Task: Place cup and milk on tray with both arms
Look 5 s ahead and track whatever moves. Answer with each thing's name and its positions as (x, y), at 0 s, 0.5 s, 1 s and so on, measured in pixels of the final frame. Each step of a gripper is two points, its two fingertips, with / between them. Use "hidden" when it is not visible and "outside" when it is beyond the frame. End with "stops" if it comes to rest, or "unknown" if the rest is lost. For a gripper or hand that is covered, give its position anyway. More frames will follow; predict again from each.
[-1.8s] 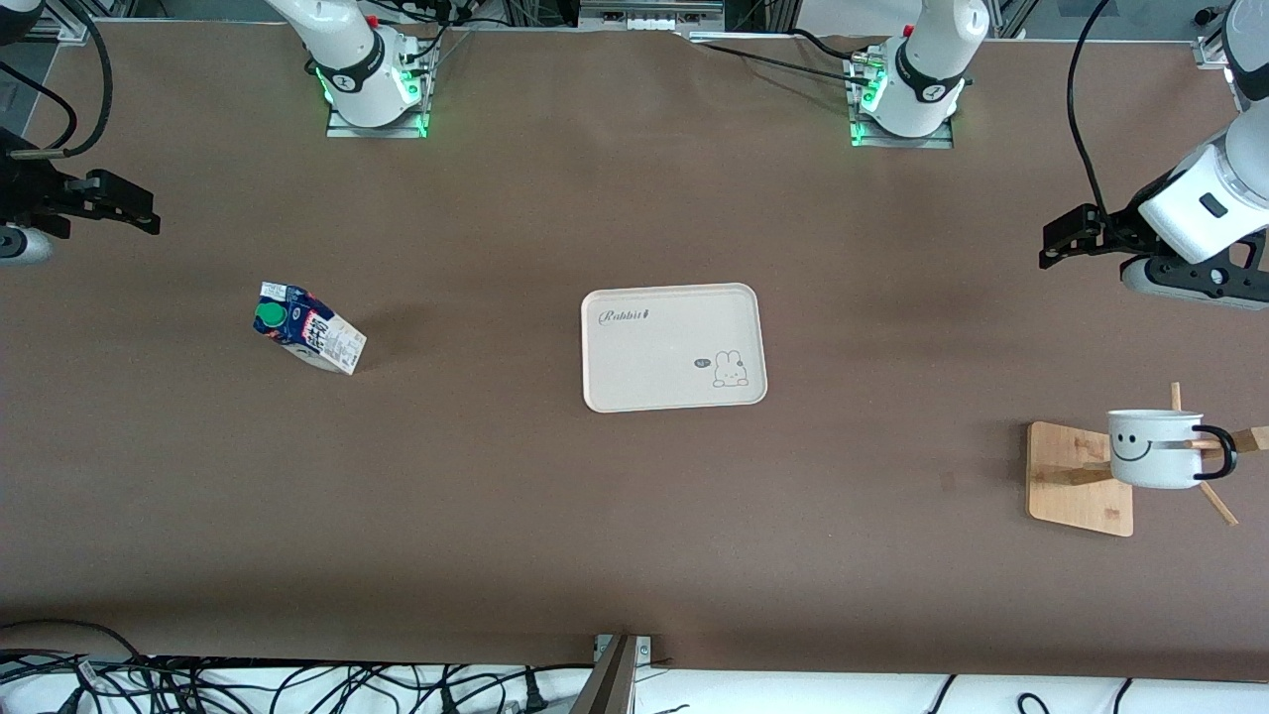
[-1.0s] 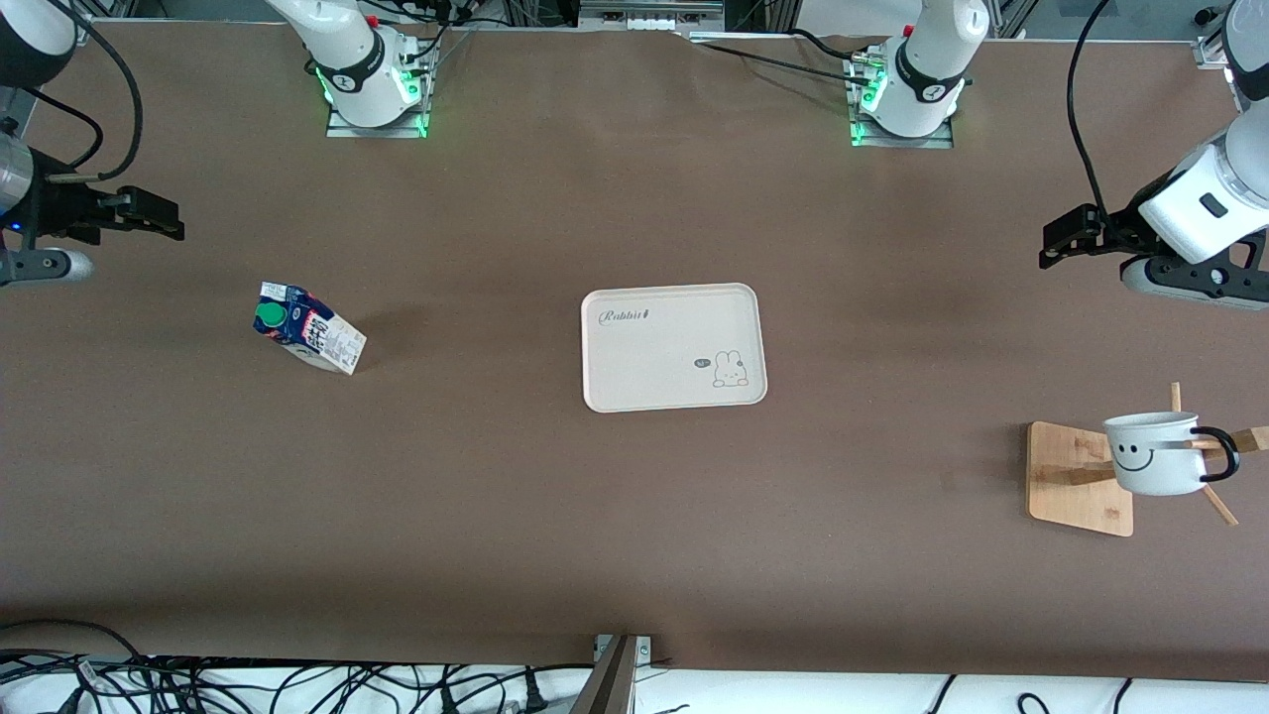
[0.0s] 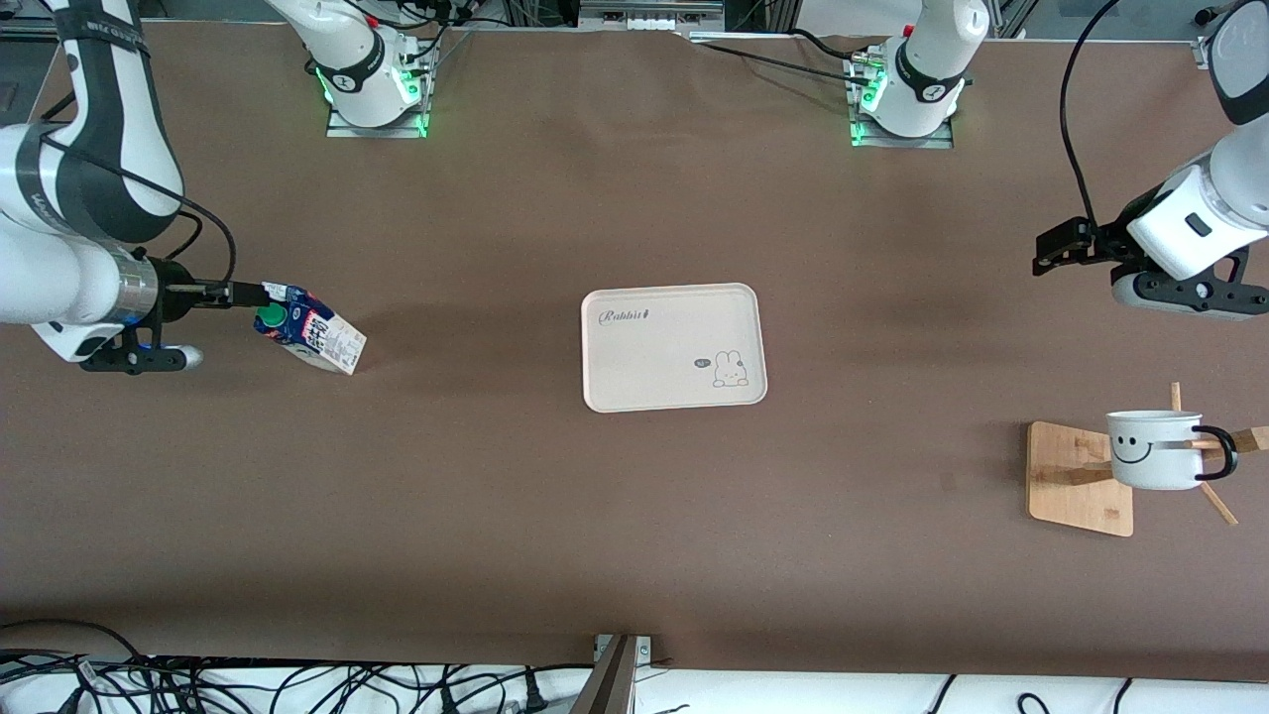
blue and white milk carton: (309, 329) (309, 329) (309, 329) (309, 329) (309, 328) (319, 325) (363, 326) (408, 327) (477, 330) (553, 331) (604, 330)
robot's left gripper: (1036, 270)/(1107, 280) (1029, 343)/(1097, 349) (1049, 373)/(1118, 375) (1050, 376)/(1118, 377) (1053, 386)/(1119, 385) (1057, 389)/(1126, 389) (1065, 397)/(1136, 398) (1053, 405)/(1122, 406) (1060, 417)/(1130, 418) (1076, 426)/(1145, 425) (1094, 431)/(1140, 430)
robot's right gripper: (202, 299)/(262, 299) (230, 310)/(287, 315) (240, 309)/(297, 315) (246, 307)/(302, 312) (254, 303)/(309, 308) (271, 305)/(304, 306) (267, 312)/(301, 312) (314, 314)/(353, 308) (439, 306)/(481, 299) (537, 312)/(577, 309) (574, 325)/(612, 325)

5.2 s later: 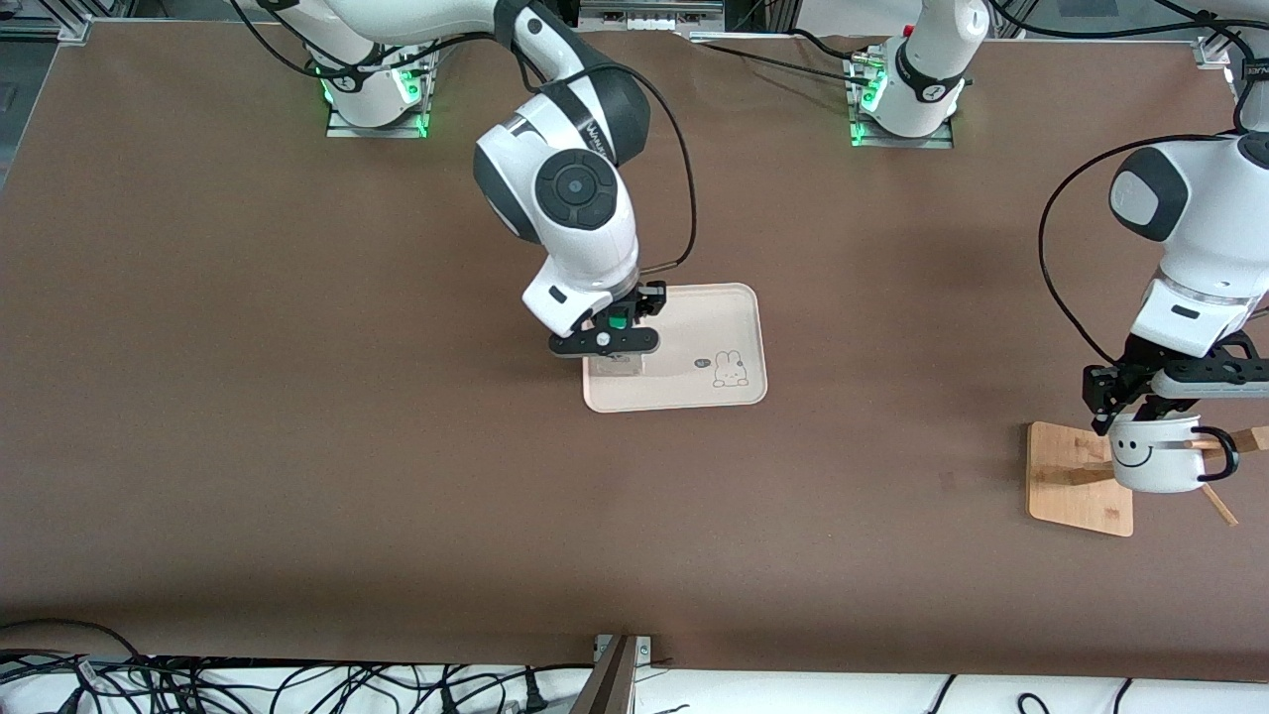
white smiley mug: (1160, 452) (1162, 454) (1167, 457) (1161, 453) (1114, 430) (1030, 393) (904, 353) (803, 330) (759, 319) hidden hidden
robot's left gripper: (1098, 432)/(1135, 431) (1108, 433)/(1127, 433) (1116, 433)/(1122, 433) (1117, 425)/(1123, 425) (1099, 407)/(1105, 408) (1002, 357)/(1008, 359) (863, 303)/(868, 305) (772, 290)/(776, 292) (727, 292)/(731, 294) (713, 289)/(718, 291) (698, 288)/(730, 295)
robot's right gripper: (595, 321)/(632, 320) (604, 317)/(640, 315) (601, 324)/(635, 324) (594, 324)/(642, 323) (556, 301)/(622, 301) (340, 284)/(411, 304) (147, 311)/(210, 338) (98, 323)/(163, 335) (13, 289)/(96, 297) (40, 255)/(126, 259) (40, 245)/(125, 249)

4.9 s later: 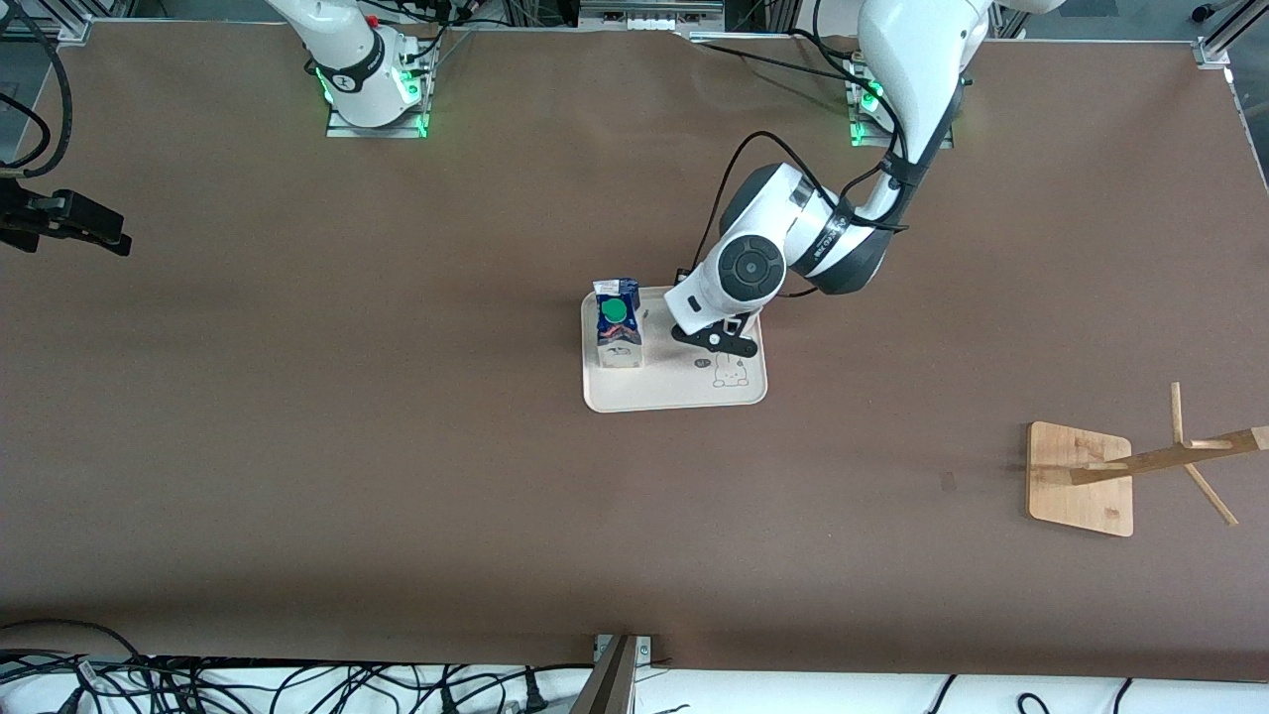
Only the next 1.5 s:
robot's left gripper: (702, 288)/(725, 293) (706, 305)/(762, 315) (873, 294)/(939, 297) (1001, 282)/(1075, 284)

